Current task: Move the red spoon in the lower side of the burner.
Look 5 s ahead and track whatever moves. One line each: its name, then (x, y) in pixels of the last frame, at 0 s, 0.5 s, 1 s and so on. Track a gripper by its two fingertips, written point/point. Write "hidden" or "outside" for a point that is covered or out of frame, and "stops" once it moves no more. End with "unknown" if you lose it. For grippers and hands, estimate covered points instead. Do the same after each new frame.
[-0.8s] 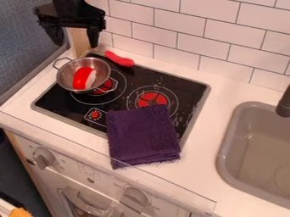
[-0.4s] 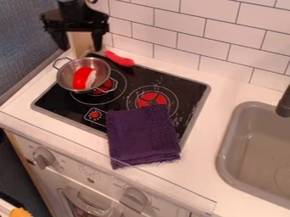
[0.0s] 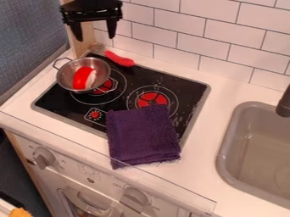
red-handled spoon: (114, 56) (115, 56) (116, 55) (116, 56) (116, 56) (115, 55) (113, 38) (124, 36) (129, 72) (130, 115) (131, 124)
black robot gripper: (80, 41)/(111, 38) (90, 49)/(120, 47) (100, 56)/(128, 55) (105, 60)/(129, 59) (107, 60)/(125, 59) (107, 59)/(122, 58) (106, 44)/(120, 41) (116, 42)/(132, 38) (120, 78)/(137, 74) (121, 121)/(138, 117) (121, 130)/(143, 125)

